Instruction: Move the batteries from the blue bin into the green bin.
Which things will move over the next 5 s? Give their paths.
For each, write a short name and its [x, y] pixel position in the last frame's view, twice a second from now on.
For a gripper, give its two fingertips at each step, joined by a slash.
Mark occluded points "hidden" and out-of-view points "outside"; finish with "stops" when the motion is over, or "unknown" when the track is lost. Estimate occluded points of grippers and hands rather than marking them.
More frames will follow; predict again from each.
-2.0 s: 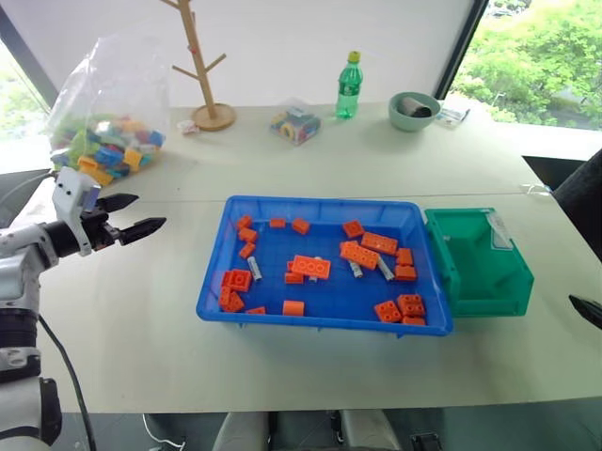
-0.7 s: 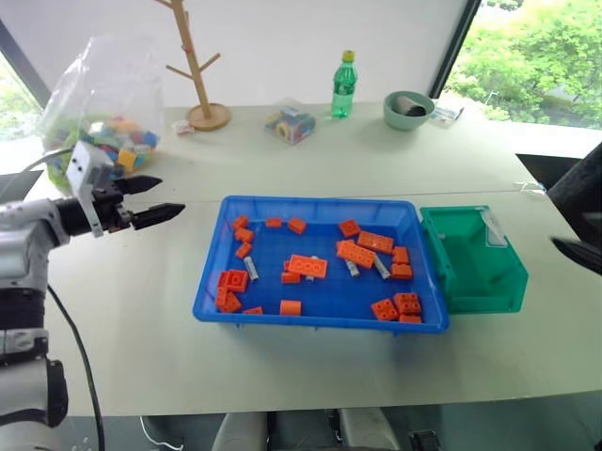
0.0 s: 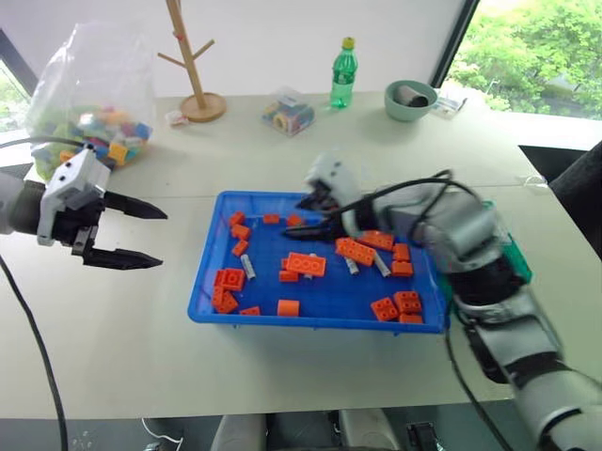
grey battery: [247, 266] [247, 266] [241, 266] [242, 266] hidden hidden hidden hidden [262, 223] stops
green plastic bin: [474, 256] [471, 255] [462, 250] stops
left gripper: [168, 217]/[163, 262] [170, 221]/[165, 266] [179, 216]/[173, 261] [181, 215]/[175, 260] [185, 212]/[179, 257] [188, 209]/[183, 254] [192, 210]/[186, 255] [193, 210]/[186, 255] [193, 210]/[186, 255] [193, 211]/[187, 256] [194, 215]/[187, 260]
right gripper: [280, 233]/[295, 206] [253, 238]/[254, 205] [239, 256]/[231, 226] [236, 266]/[226, 240] [250, 272]/[241, 247] [263, 277]/[256, 254] [266, 268]/[260, 247] [266, 250]/[262, 231] [261, 238]/[259, 220] [252, 237]/[252, 218] [256, 235]/[260, 221]

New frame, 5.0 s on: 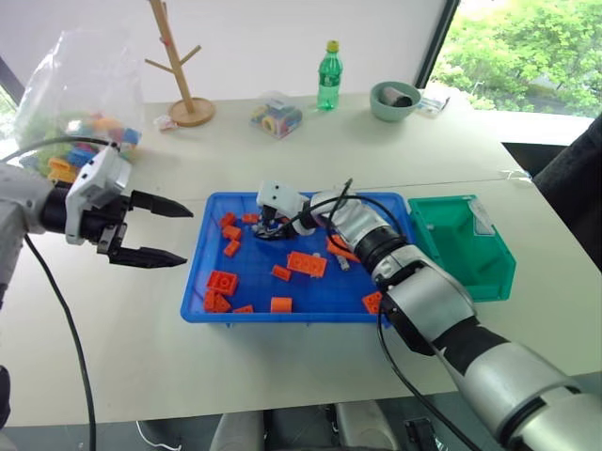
grey battery: [262, 225] [265, 227] [270, 230] [272, 231] [276, 225] [322, 202] [474, 239] [460, 274] hidden hidden hidden
left gripper: [194, 215]/[187, 260] [193, 213]/[187, 258] [197, 213]/[191, 258] [194, 209]/[190, 254] [197, 205]/[192, 250] [220, 204]/[213, 250] [250, 187]/[240, 233] [249, 190]/[239, 235] [236, 207]/[224, 253] [234, 209]/[222, 255] [236, 204]/[224, 250]
right gripper: [256, 235]/[260, 221] [259, 232]/[264, 222] [264, 236]/[267, 225] [264, 238]/[268, 227] [266, 231]/[270, 220] [311, 205]/[317, 195] [463, 227]/[476, 216] [425, 217]/[451, 195] [311, 263]/[331, 236] [300, 280]/[312, 253] [299, 267]/[311, 249]

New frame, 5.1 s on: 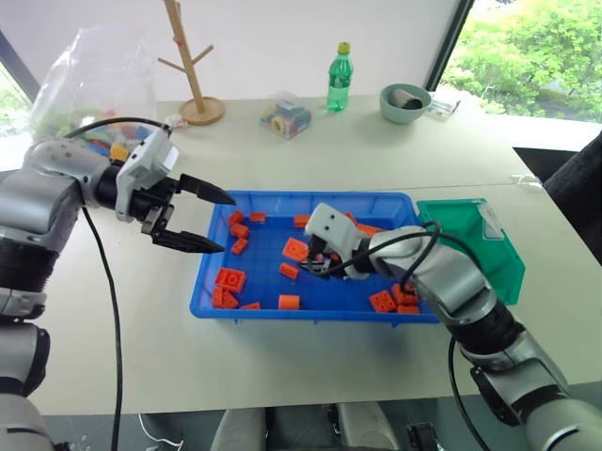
grey battery: hidden hidden hidden hidden hidden hidden [470, 283] [455, 280] hidden hidden hidden
grey battery: hidden [338, 267] [333, 268] [328, 270] [326, 270] [325, 272] [329, 268] [317, 268] stops
grey battery: hidden [348, 258] hidden hidden hidden hidden [465, 212] [481, 272] hidden hidden hidden
long orange brick: [301, 253] [325, 229] [324, 232] [324, 231] [324, 231] [324, 231] [332, 233] [326, 232] stops
green plastic bin: [469, 253] [469, 253] [469, 253] [469, 253] [469, 253] [469, 253] [481, 258] [472, 254] [474, 255] [469, 252] [469, 253]
left gripper: [236, 203]/[225, 249] [240, 203]/[229, 249] [242, 202]/[231, 248] [245, 201]/[232, 247] [239, 201]/[228, 247] [240, 200]/[229, 246] [247, 197]/[236, 242] [249, 193]/[239, 238] [244, 194]/[234, 240] stops
right gripper: [299, 264]/[310, 248] [305, 236]/[313, 215] [308, 252]/[319, 228] [307, 281]/[324, 252] [323, 279]/[332, 259] [325, 277]/[329, 266] [462, 221]/[472, 210] [417, 238]/[451, 212] [298, 260]/[320, 227] [302, 273]/[319, 245] [308, 271]/[316, 255]

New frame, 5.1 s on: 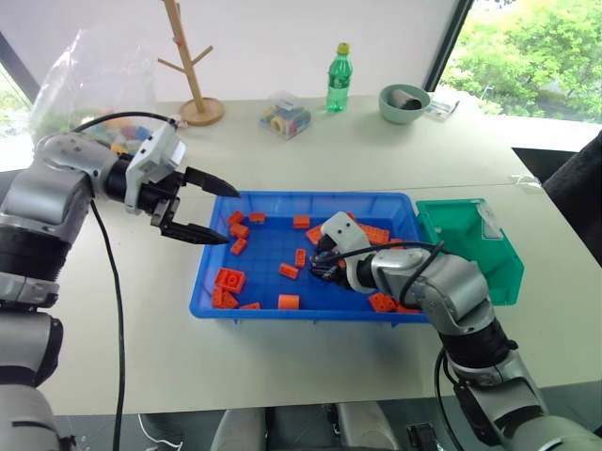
grey battery: [317, 267] [396, 252] [468, 261] hidden hidden hidden hidden hidden hidden hidden hidden
green plastic bin: [469, 253] [472, 254] [477, 256] [479, 258] [480, 258] [480, 258] [478, 257] [483, 258] [486, 258] stops
left gripper: [240, 195]/[229, 241] [246, 193]/[236, 238] [259, 182]/[247, 227] stops
right gripper: [309, 271]/[315, 257] [388, 256]/[397, 247] [460, 260]/[487, 233] [402, 255]/[424, 234] [368, 254]/[386, 236] [369, 258]/[388, 239] [371, 256]/[388, 238] [375, 260]/[384, 246] [375, 263]/[379, 253] stops

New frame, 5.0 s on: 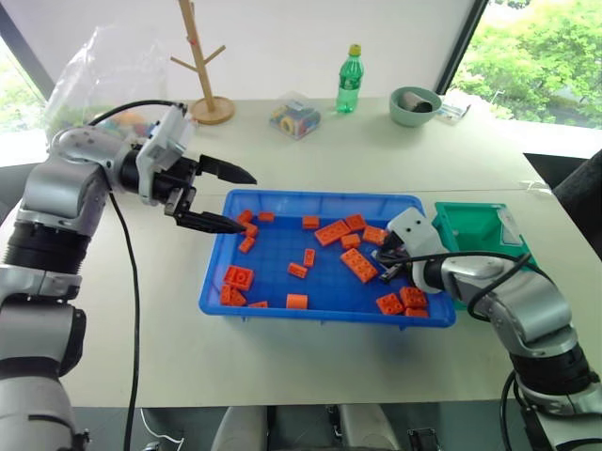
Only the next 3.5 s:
grey battery: hidden hidden hidden hidden hidden [462, 281] [468, 283] [474, 285]
grey battery: [382, 260] [378, 260] [373, 260] [371, 259] hidden [430, 227] [482, 269] [483, 285]
long orange brick: [359, 265] [356, 265] [352, 264] [346, 264] [340, 265] [342, 265] [345, 266] [347, 267]
green plastic bin: [488, 258] [484, 257] [478, 255] [477, 254] [481, 256] [483, 256] [487, 258] [490, 259]
left gripper: [258, 182]/[246, 228] [257, 182]/[246, 228] [256, 181]/[246, 228] [256, 180]/[245, 227] [255, 179]/[245, 226] [264, 177]/[254, 224] [258, 171]/[250, 217] [245, 169]/[239, 215]
right gripper: [375, 263]/[381, 252] [371, 263]/[374, 251] [365, 264]/[365, 250] [359, 265]/[358, 250] [353, 269]/[353, 254] [416, 227]/[424, 216] [485, 231]/[499, 217] [513, 206]/[537, 184]

